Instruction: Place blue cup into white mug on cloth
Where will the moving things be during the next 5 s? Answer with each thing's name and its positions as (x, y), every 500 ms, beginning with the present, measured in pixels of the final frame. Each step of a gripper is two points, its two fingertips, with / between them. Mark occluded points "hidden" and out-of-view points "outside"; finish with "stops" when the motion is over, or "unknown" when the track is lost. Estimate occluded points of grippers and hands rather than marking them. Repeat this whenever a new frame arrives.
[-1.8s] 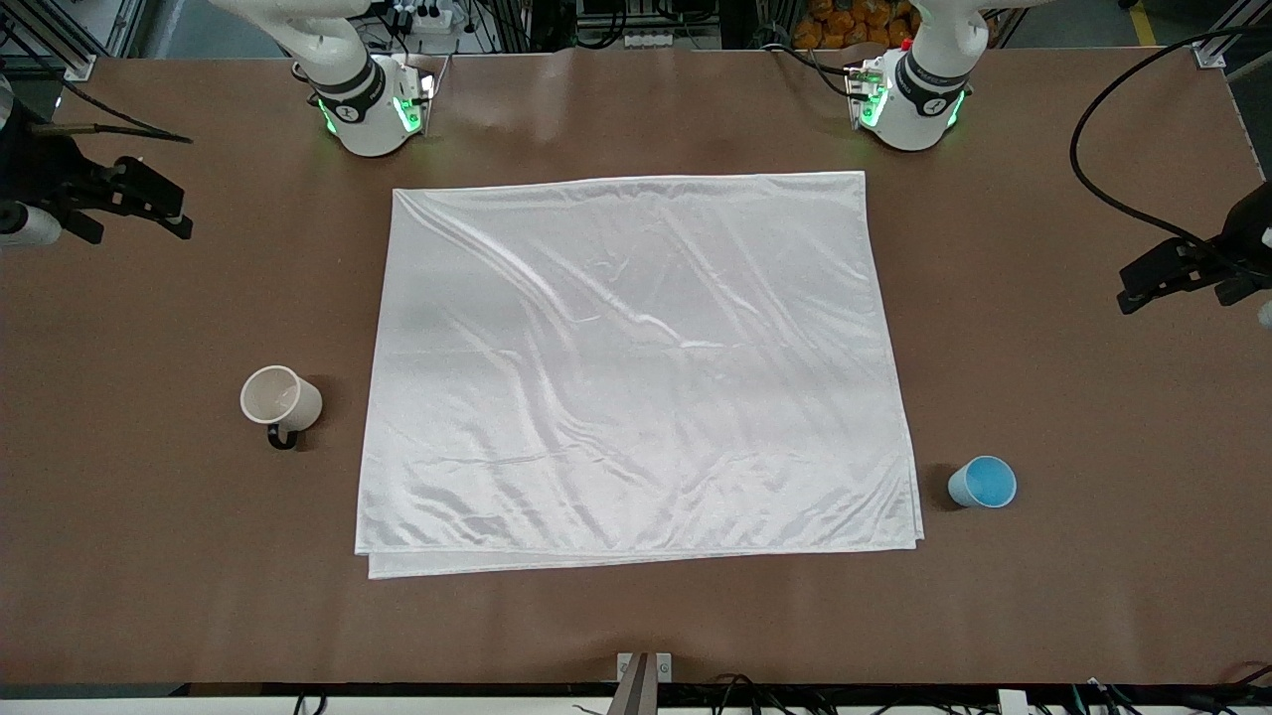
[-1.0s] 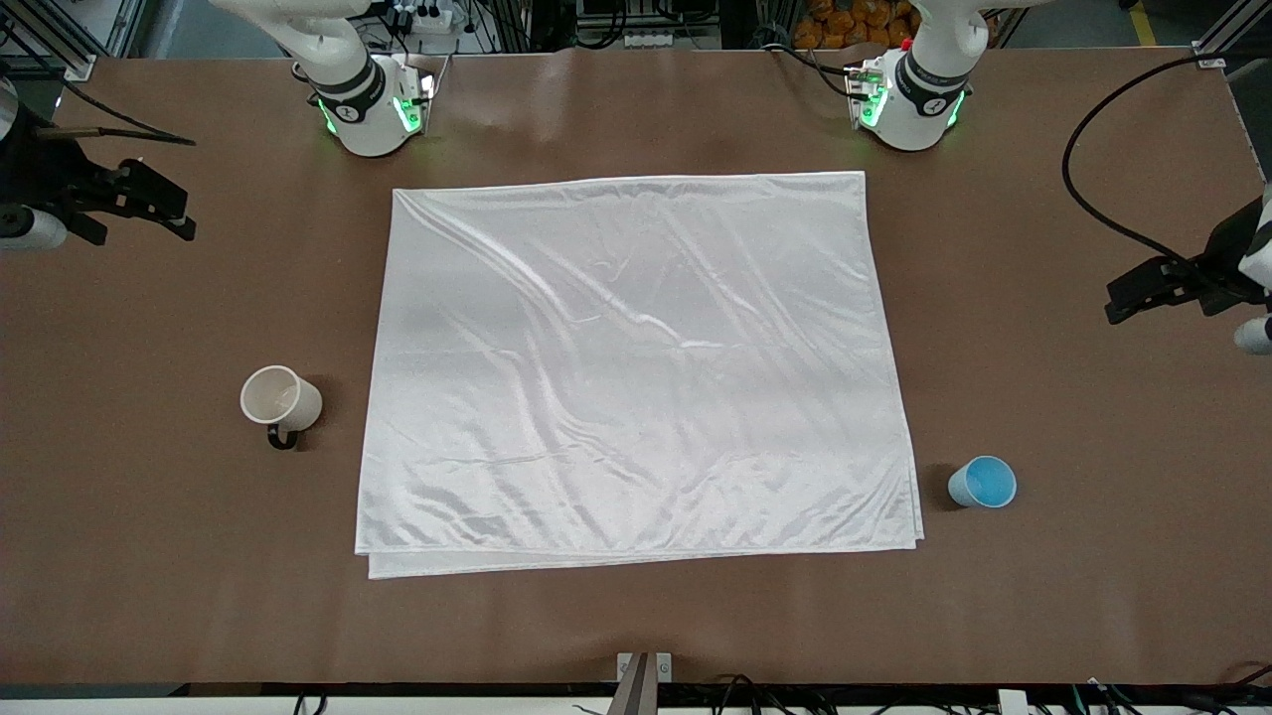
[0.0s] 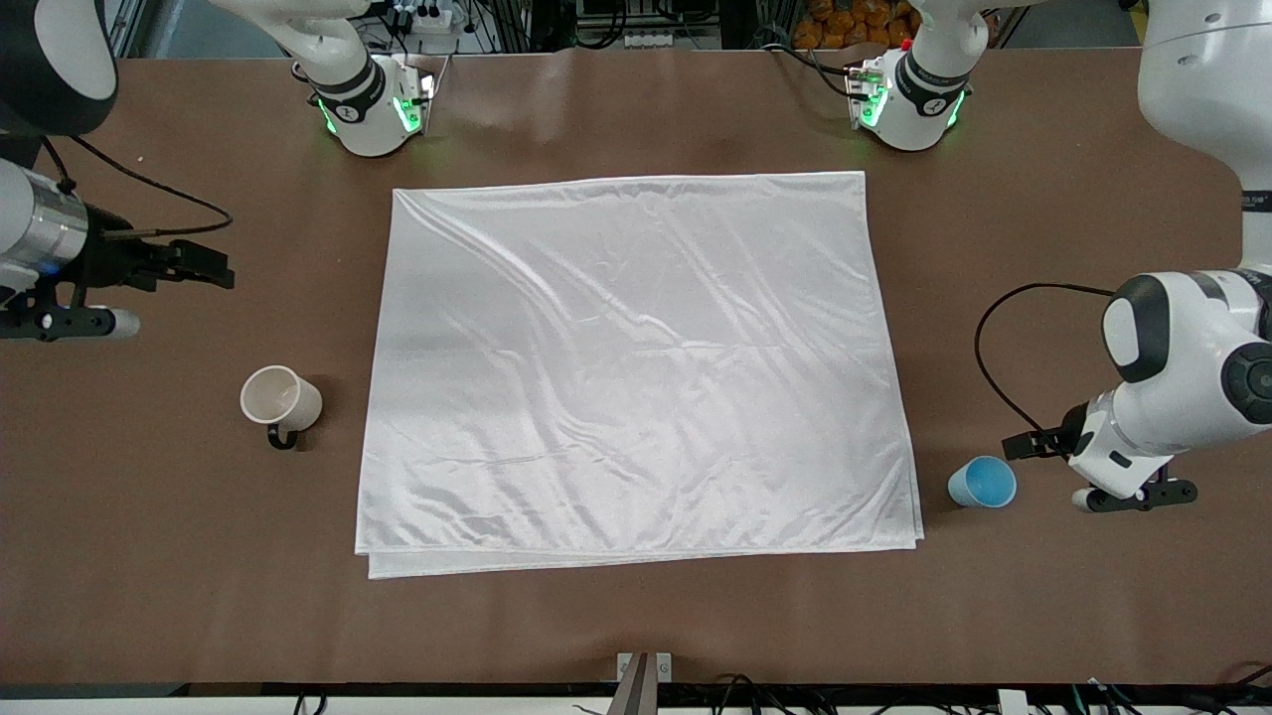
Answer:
white mug: (282, 401) (282, 401) (282, 401) (282, 401) (282, 401) (282, 401) (282, 401) (285, 402) (306, 401) (364, 392) (422, 383)
blue cup: (982, 483) (982, 483) (982, 483) (985, 488) (973, 485) (931, 458) (887, 434) (845, 419) (829, 409) (823, 401) (816, 393)
robot's left gripper: (1011, 455)/(1070, 447) (996, 470)/(1053, 463) (993, 481)/(1032, 477) (1006, 489)/(1009, 489) (1012, 496)/(1014, 496) (985, 466)/(988, 466) (894, 440)/(896, 441) (873, 432)/(876, 433) (848, 419)/(851, 420) (841, 410)/(844, 410) (840, 403)/(842, 405)
robot's right gripper: (159, 284)/(231, 280) (191, 340)/(254, 339) (206, 391)/(268, 386) (204, 416)/(264, 411) (221, 435)/(278, 430) (234, 438)/(289, 433) (249, 436)/(295, 432) (272, 434)/(282, 433) (289, 435)/(300, 434) (331, 430)/(342, 429) (411, 418)/(422, 420)

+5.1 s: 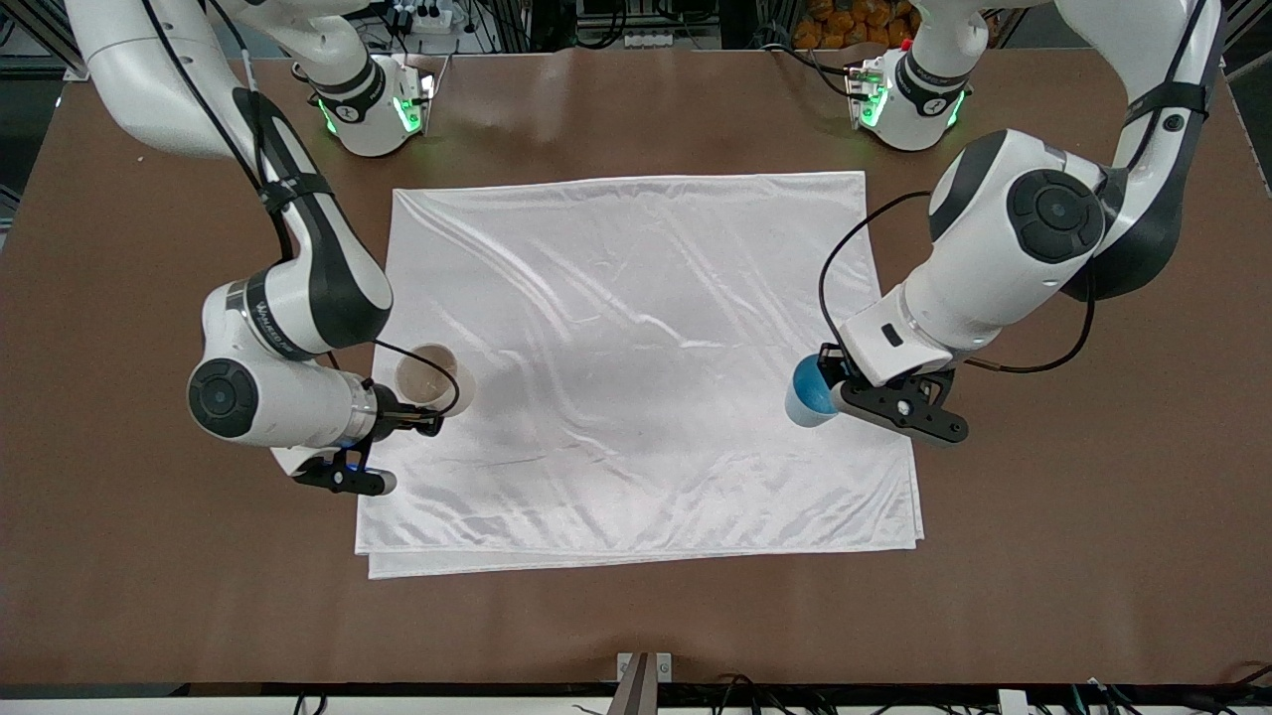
white mug: (433, 381) (510, 374) (567, 375) (593, 378) (607, 379) stops
blue cup: (815, 391) (811, 377) (812, 371) (806, 365) (792, 356) (741, 332) (682, 318) (626, 357) (618, 371) stops
robot's left gripper: (839, 403)/(842, 404) (831, 392)/(834, 394) (838, 383)/(841, 384) (840, 379)/(843, 380) (838, 377)/(841, 378) (765, 344)/(768, 345) (706, 327)/(709, 328) (656, 366)/(658, 366) (638, 382)/(640, 382) (624, 369)/(626, 370) (622, 365)/(631, 367)
robot's right gripper: (421, 416)/(431, 418) (500, 402)/(511, 404) (558, 409)/(568, 412) (588, 403)/(597, 408) (582, 401)/(602, 411) (527, 409)/(575, 432) (426, 431)/(479, 445) (363, 442)/(417, 450) (330, 419)/(386, 426) (286, 340)/(349, 347) (246, 287)/(317, 288)

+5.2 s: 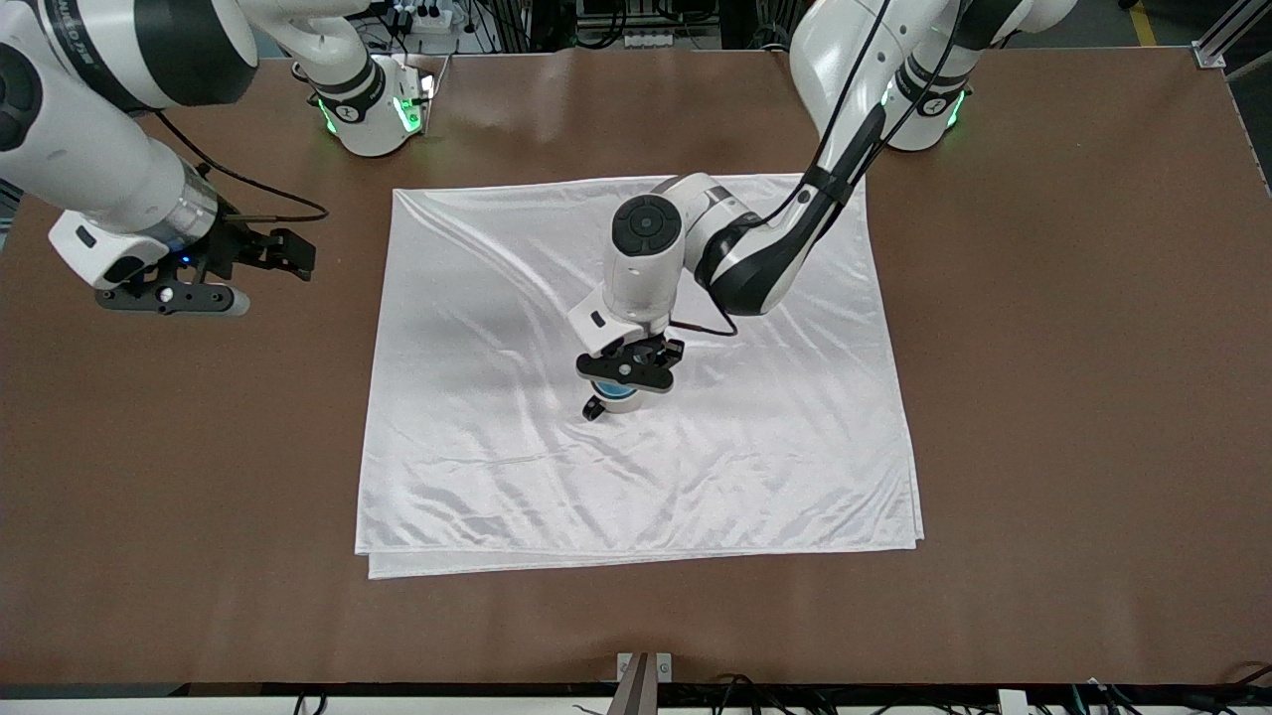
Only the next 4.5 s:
robot's left gripper: (619, 365)/(643, 370) (697, 364)/(768, 364) (912, 332)/(991, 310) (1074, 321)/(1153, 288) (1118, 321)/(1195, 291) (1119, 313)/(1203, 296) (1117, 303)/(1207, 298) (1112, 295)/(1199, 286) stops
robot's right gripper: (233, 271)/(306, 272) (197, 256)/(275, 253) (161, 256)/(241, 251) (156, 253)/(237, 247) stops

